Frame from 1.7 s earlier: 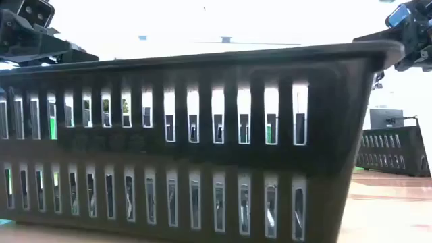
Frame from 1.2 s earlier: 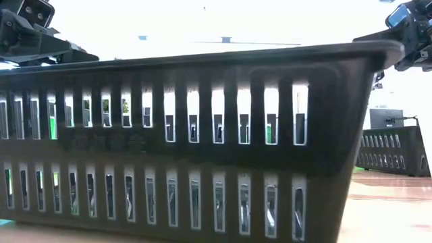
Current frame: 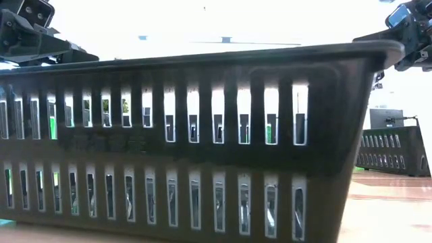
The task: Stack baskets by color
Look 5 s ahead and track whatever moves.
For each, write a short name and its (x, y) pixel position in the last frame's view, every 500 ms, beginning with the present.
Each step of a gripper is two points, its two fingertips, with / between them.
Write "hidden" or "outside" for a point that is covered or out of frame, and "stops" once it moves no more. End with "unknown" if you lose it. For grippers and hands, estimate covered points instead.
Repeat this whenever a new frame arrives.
robot's left gripper: (97, 61)/(70, 50) (97, 61)/(70, 50) (97, 61)/(70, 49) (101, 60)/(78, 50) (102, 53)/(81, 31) (108, 8)/outside outside (179, 2)/outside (209, 48)/(221, 42) (219, 93)/(229, 90) (215, 129)/(225, 131)

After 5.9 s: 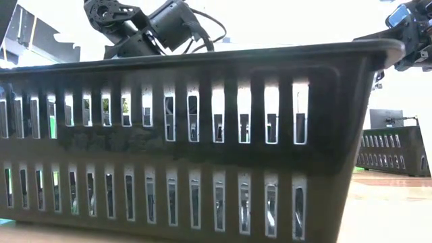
green slotted basket: (226, 135) (216, 115) (182, 66) (91, 38) (51, 32) (30, 54) (28, 105) (32, 150) (34, 160) stops
robot's left gripper: (213, 142)/(215, 143) (217, 123)/(217, 123) (174, 56)/(174, 56) (70, 29)/(70, 29) outside outside outside outside outside outside (40, 53)/(11, 38)

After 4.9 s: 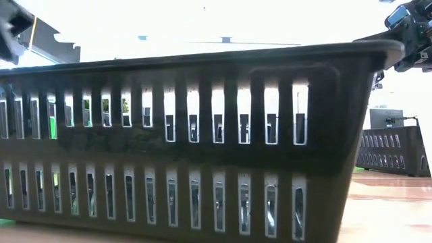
robot's left gripper: (16, 60)/outside (108, 43)/(105, 34) (124, 58)/(127, 53) (132, 63)/(133, 61) (138, 63)/(137, 55) (144, 62)/(145, 55) stops
robot's right gripper: (351, 46)/(341, 57) (351, 46)/(341, 57) (347, 34)/(339, 49) (350, 10)/(341, 29) (352, 5)/(342, 23) (355, 17)/(349, 34) (416, 18)/(406, 41) outside outside outside outside

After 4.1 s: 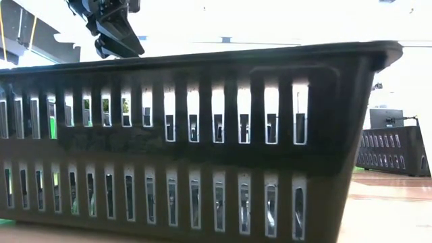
white plastic basket: (429, 128) (427, 127) (424, 125) (425, 125) (419, 124) (399, 71) (348, 41) (285, 49) (245, 59) (224, 69) (216, 76)
robot's left gripper: (143, 64)/(144, 55) (143, 64)/(145, 55) (143, 64)/(145, 55) (143, 64)/(144, 55) (144, 64)/(144, 56) (144, 63)/(143, 56) (151, 56)/(149, 50) (162, 28)/(159, 21) (154, 22)/(149, 16) (141, 39)/(137, 31) (141, 39)/(138, 31)
robot's right gripper: outside outside outside outside outside outside (396, 14)/(396, 14) (309, 24)/(309, 24) (286, 41)/(286, 41) (254, 51)/(254, 51) (239, 45)/(239, 45)

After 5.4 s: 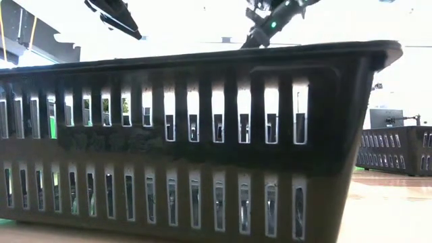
white plastic basket: (216, 88) (219, 105) (219, 115) hidden hidden hidden hidden hidden hidden hidden hidden
robot's left gripper: (141, 38)/(138, 31) (141, 39)/(138, 31) (141, 39)/(138, 31) (140, 39)/(138, 32) (139, 40)/(136, 33) (138, 41)/(135, 34) (137, 42)/(134, 34) (135, 44)/(131, 37) stops
robot's right gripper: (234, 57)/(234, 57) (229, 76)/(229, 76) (227, 86)/(227, 86) (226, 97)/(226, 97) (227, 102)/(227, 102) (228, 103)/(228, 103) (226, 107)/(226, 107) (225, 110)/(225, 107) (227, 111)/(227, 111) (227, 88)/(227, 88) (229, 101)/(229, 101)

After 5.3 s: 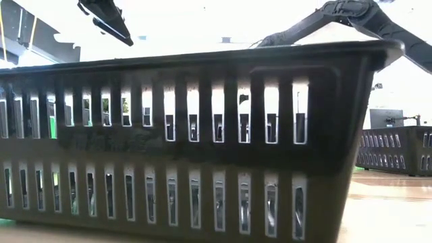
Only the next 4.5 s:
robot's left gripper: (133, 45)/(129, 38) (133, 45)/(129, 38) (133, 45)/(129, 38) (133, 45)/(129, 38) (132, 45)/(129, 38) (132, 45)/(129, 38) (132, 45)/(129, 38) (125, 50)/(122, 43) (124, 51)/(123, 43) (141, 51)/(140, 43)
robot's right gripper: (229, 109)/(229, 109) (232, 115)/(232, 115) (232, 117)/(232, 117) (231, 113)/(231, 113) (241, 95)/(241, 98) (241, 86)/(241, 91) (239, 75)/(237, 81) (265, 73)/(262, 79) (309, 61)/(304, 66) (335, 57)/(331, 62)

